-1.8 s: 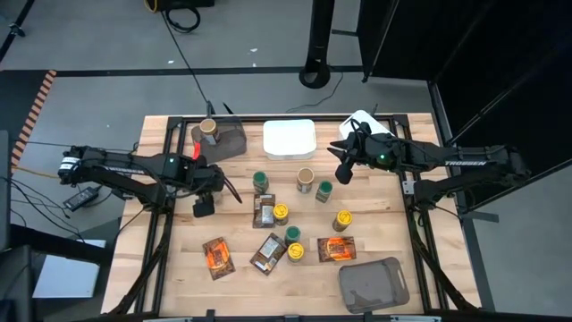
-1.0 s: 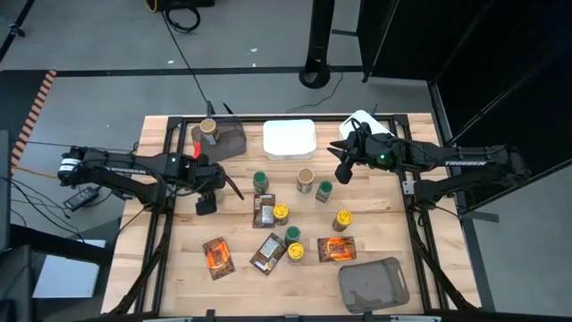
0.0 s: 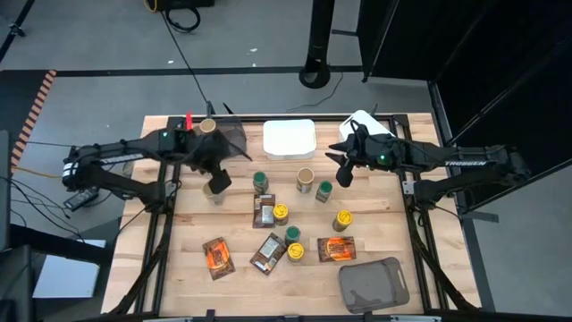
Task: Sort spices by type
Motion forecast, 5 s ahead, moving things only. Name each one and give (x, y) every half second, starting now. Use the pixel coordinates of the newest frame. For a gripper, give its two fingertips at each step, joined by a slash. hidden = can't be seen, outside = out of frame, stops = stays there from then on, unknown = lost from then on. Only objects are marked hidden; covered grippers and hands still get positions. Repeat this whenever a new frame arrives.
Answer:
spice jar with tan lid: (214, 192) (214, 192) (214, 192) (214, 192) (214, 192) (216, 187) (209, 163) (203, 148) stops
robot's left gripper: (222, 162)/(229, 177) (216, 172)/(219, 193) (212, 177)/(216, 197) (211, 181)/(216, 200) (214, 185)/(218, 202) (217, 183)/(221, 197) (213, 151)/(224, 160) (195, 137)/(209, 144) stops

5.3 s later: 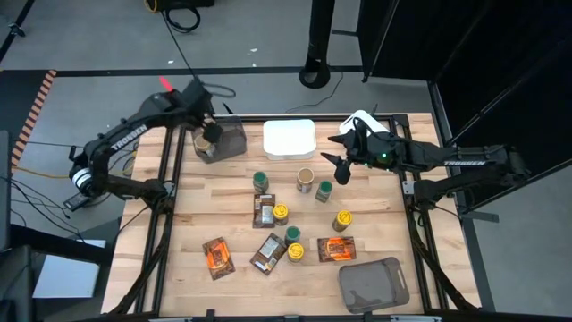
spice jar with tan lid: (305, 180) (305, 180) (305, 180) (305, 180) (310, 182) (310, 182) (309, 181) (303, 178) (292, 172) (285, 168) (284, 167)
spice jar with green lid: (324, 191) (324, 191) (324, 191) (324, 191) (324, 191) (324, 191) (322, 194) (320, 196) (311, 200) (305, 202) (305, 202)
robot's left gripper: (197, 119)/(213, 129) (188, 84)/(207, 93) (184, 86)/(202, 97) (184, 85)/(202, 97) (187, 86)/(204, 99) (194, 94)/(210, 106) stops
robot's right gripper: (320, 154)/(327, 139) (301, 173)/(304, 156) (297, 184)/(300, 165) (302, 186)/(306, 168) (326, 177)/(323, 159) (314, 178)/(303, 165) (316, 181)/(304, 172) (312, 181)/(300, 173) (304, 180)/(296, 170) (286, 167)/(285, 165) (284, 173)/(279, 158)

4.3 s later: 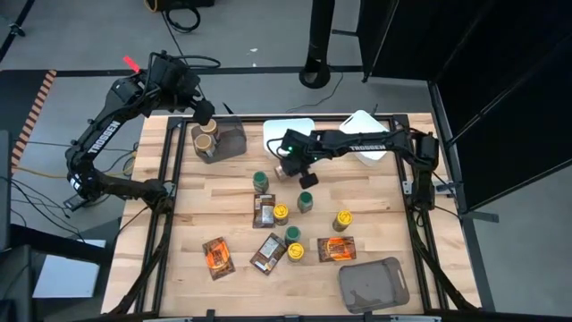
robot's right gripper: (288, 169)/(288, 168) (285, 173)/(282, 161) (283, 175)/(278, 162) (283, 174)/(279, 161) (285, 178)/(281, 164) (285, 178)/(281, 164) (285, 178)/(281, 164) (286, 175)/(282, 162) (282, 173)/(280, 160) (274, 165)/(274, 162) (281, 160)/(282, 155)

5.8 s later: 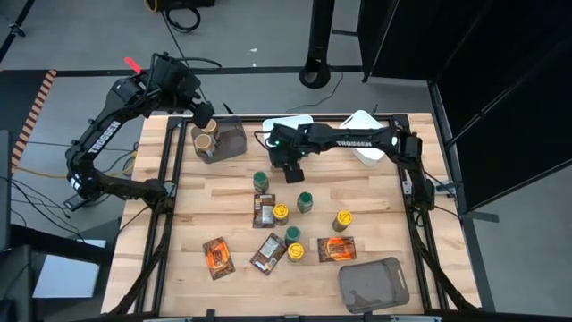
spice jar with tan lid: hidden hidden (279, 161) (282, 158) (302, 165) (313, 174) (314, 173) (295, 157) (273, 145) (250, 133) (228, 122)
robot's right gripper: (281, 168)/(279, 156) (278, 170)/(275, 156) (280, 169)/(278, 155) (286, 171)/(284, 158) (299, 183)/(299, 169) (307, 190)/(307, 175) (305, 184)/(305, 170) (277, 160)/(283, 147) (233, 148)/(240, 134) (208, 136)/(217, 123) (218, 121)/(229, 111)

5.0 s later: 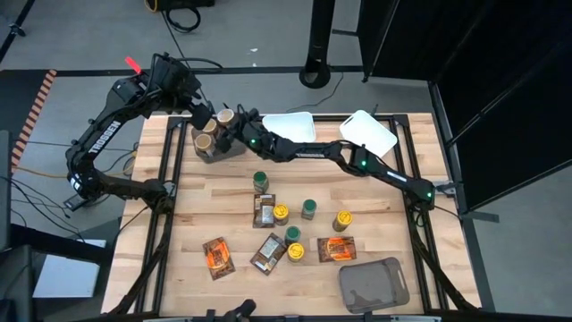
spice jar with tan lid: (228, 122) (226, 132) (228, 133) (231, 136) stops
robot's right gripper: (218, 121)/(229, 111) (217, 133)/(227, 122) (219, 134)/(230, 124) (218, 132)/(232, 121) (212, 127)/(224, 112) (251, 176)/(252, 158) (251, 190)/(251, 171) (259, 189)/(260, 171) (257, 188)/(258, 172) (259, 189)/(261, 178) (261, 179)/(264, 168)

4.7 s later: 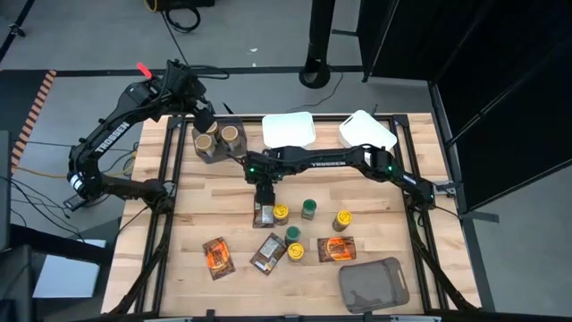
robot's right gripper: (259, 187)/(261, 176) (265, 171)/(267, 161) (301, 122)/(307, 112) (342, 110)/(350, 102) (347, 125)/(355, 118) (351, 123)/(360, 118) (353, 125)/(362, 120) (348, 115)/(362, 107) (325, 135)/(332, 120) (302, 201)/(304, 183) (302, 213)/(305, 195)

